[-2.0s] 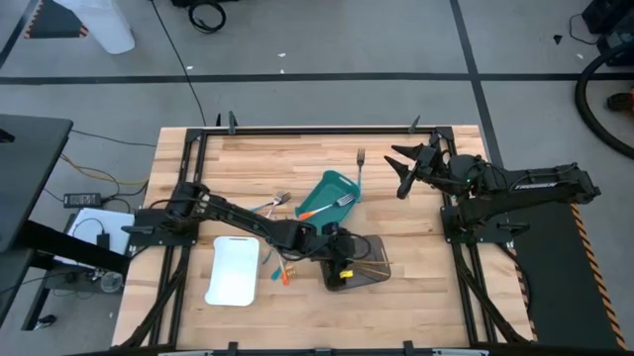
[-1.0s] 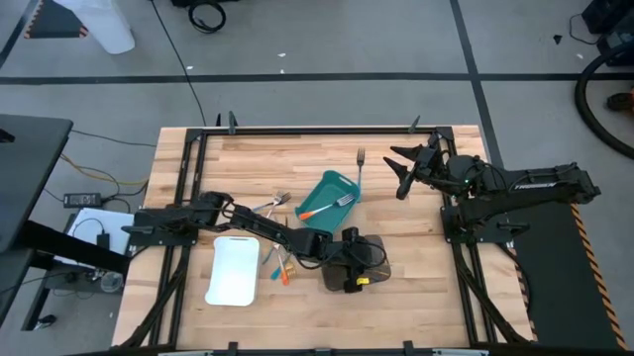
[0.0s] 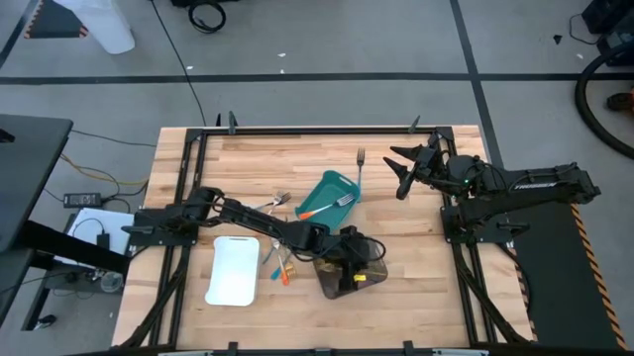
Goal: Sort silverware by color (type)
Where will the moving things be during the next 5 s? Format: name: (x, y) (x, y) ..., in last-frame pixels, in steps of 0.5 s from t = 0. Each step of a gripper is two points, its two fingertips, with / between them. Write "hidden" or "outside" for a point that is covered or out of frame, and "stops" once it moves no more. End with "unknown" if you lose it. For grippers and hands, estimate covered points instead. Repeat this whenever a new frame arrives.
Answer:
gray tray: (351, 269) (345, 272) (344, 272) (344, 272) (343, 271) (342, 265) (342, 260) stops
robot's left gripper: (367, 266)/(367, 268) (362, 273)/(361, 275) (360, 281)/(359, 282) (360, 284)/(359, 285) (358, 283)/(357, 285) (361, 272)/(357, 278) (362, 260)/(358, 268) (364, 253)/(363, 262) (382, 257)/(381, 268) (362, 253)/(360, 263) (346, 258)/(344, 263)
robot's right gripper: (384, 157)/(390, 147) (384, 157)/(390, 147) (384, 157)/(390, 147) (383, 158)/(389, 149) (382, 159)/(388, 149) (381, 160)/(387, 150) (381, 160)/(387, 150) (381, 160)/(387, 150) (381, 159)/(387, 149) (377, 185)/(381, 177) (383, 230)/(386, 224)

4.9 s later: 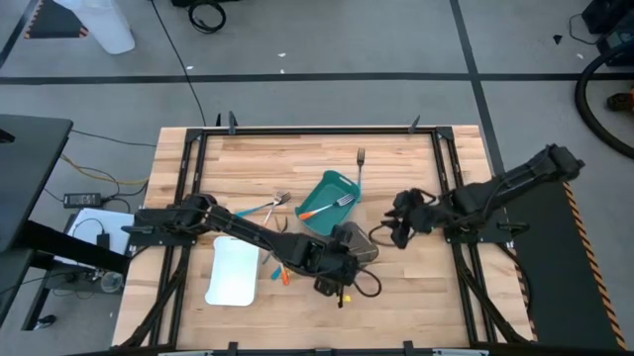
robot's left gripper: (348, 257)/(346, 263) (328, 250)/(327, 255) (317, 248)/(317, 252) (320, 256)/(319, 261) (320, 257)/(319, 262) (321, 259)/(320, 264) (322, 259)/(321, 264) (323, 259)/(322, 264) (322, 257)/(321, 261) (327, 256)/(326, 261) (329, 250)/(328, 255)
robot's right gripper: (381, 222)/(385, 215) (387, 256)/(391, 250) (379, 273)/(382, 267) (375, 265)/(377, 260) (385, 265)/(387, 261) (380, 267)/(381, 265) (379, 273)/(379, 272) (382, 272)/(382, 271) (381, 262)/(381, 262) (375, 250)/(376, 248) (375, 240)/(375, 238)

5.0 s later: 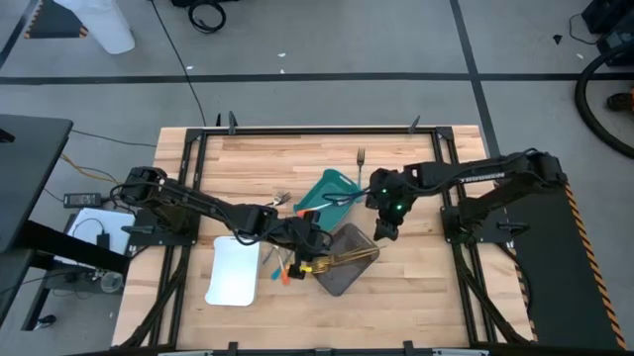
robot's left gripper: (329, 250)/(328, 255) (329, 251)/(328, 256) (329, 251)/(328, 256) (329, 251)/(328, 256) (329, 251)/(328, 256) (329, 251)/(328, 256) (329, 251)/(328, 256) (346, 248)/(345, 254) (343, 251)/(342, 256) (306, 250)/(306, 253) (290, 237)/(290, 240)
robot's right gripper: (375, 240)/(375, 238) (374, 234)/(375, 232) (371, 233)/(372, 231) (371, 233)/(372, 231) (370, 230)/(371, 227) (369, 230)/(370, 227) (369, 229)/(370, 227) (371, 229)/(371, 227) (379, 224)/(380, 221) (375, 222)/(376, 218) (363, 221)/(364, 217)

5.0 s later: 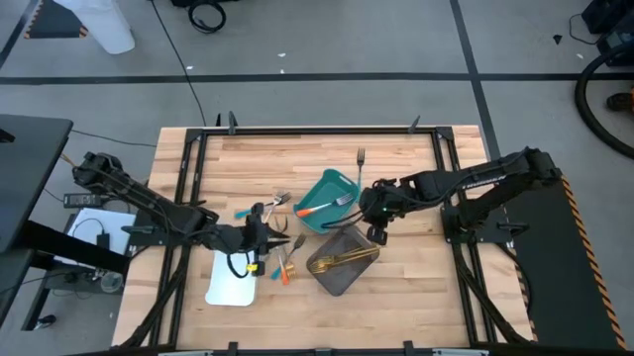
gray tray: (344, 260) (344, 260) (344, 259) (347, 259) (360, 256) (365, 254) stops
gold fork: (342, 259) (342, 259) (342, 258) (347, 258) (360, 256) (365, 254) stops
gold fork: (339, 262) (339, 262) (339, 261) (344, 261) (357, 258) (362, 256) stops
robot's left gripper: (290, 237)/(290, 240) (287, 230)/(288, 233) (287, 228)/(288, 234) (287, 231)/(288, 237) (289, 233)/(290, 240) (286, 228)/(286, 236) (280, 220)/(279, 226) (277, 229)/(277, 235) (268, 206)/(269, 212) (268, 201)/(269, 206) (263, 204)/(264, 208)
robot's right gripper: (363, 221)/(364, 217) (355, 227)/(355, 223) (353, 225)/(354, 221) (357, 234)/(358, 230) (375, 232)/(377, 230) (386, 233)/(389, 231) (377, 223)/(384, 217) (359, 207)/(365, 199) (363, 188)/(369, 180) (363, 182)/(369, 174) (363, 182)/(369, 175)

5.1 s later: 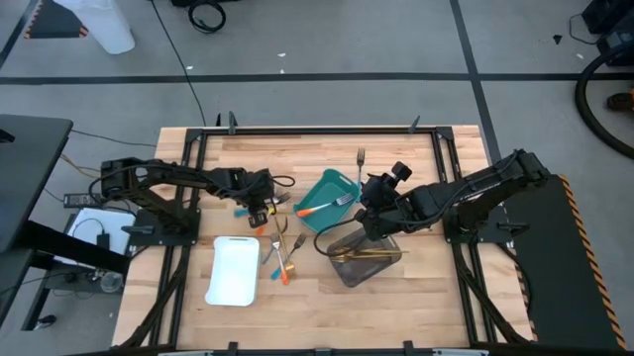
blue-handled fork: (263, 205) (248, 203) (243, 195) (244, 183) hidden hidden (250, 228) (245, 256) (228, 261) (230, 265) (232, 268)
orange-handled fork: (267, 218) (265, 216) (264, 211) (265, 202) (270, 217) stops
robot's left gripper: (262, 205)/(263, 207) (250, 204)/(250, 204) (242, 201)/(242, 202) (246, 184)/(246, 185) (251, 174)/(251, 174) (259, 185)/(259, 186) (259, 236)/(259, 236) (241, 257)/(241, 257) (230, 261)/(231, 262) (236, 262)/(237, 263) (235, 264)/(239, 268)
robot's right gripper: (362, 182)/(369, 175) (358, 183)/(364, 175) (355, 184)/(361, 176) (354, 184)/(360, 176) (354, 185)/(359, 177) (354, 185)/(359, 177) (351, 178)/(356, 170) (328, 160)/(332, 151) (324, 152)/(329, 143) stops

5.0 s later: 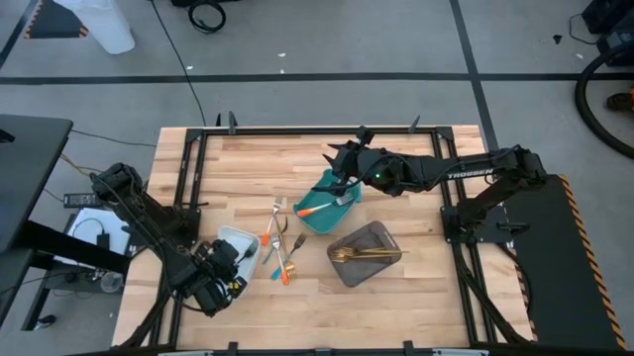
robot's left gripper: (235, 264)/(239, 268) (236, 260)/(240, 265) (272, 249)/(274, 255) (278, 233)/(281, 238) (282, 238)/(281, 244) (291, 245)/(288, 250) (287, 244)/(283, 249) (286, 241)/(284, 246) (291, 248)/(291, 253) stops
robot's right gripper: (324, 154)/(328, 145) (323, 156)/(327, 147) (338, 169)/(341, 160) (339, 184)/(342, 175) (347, 194)/(349, 185) (361, 193)/(364, 184) stops

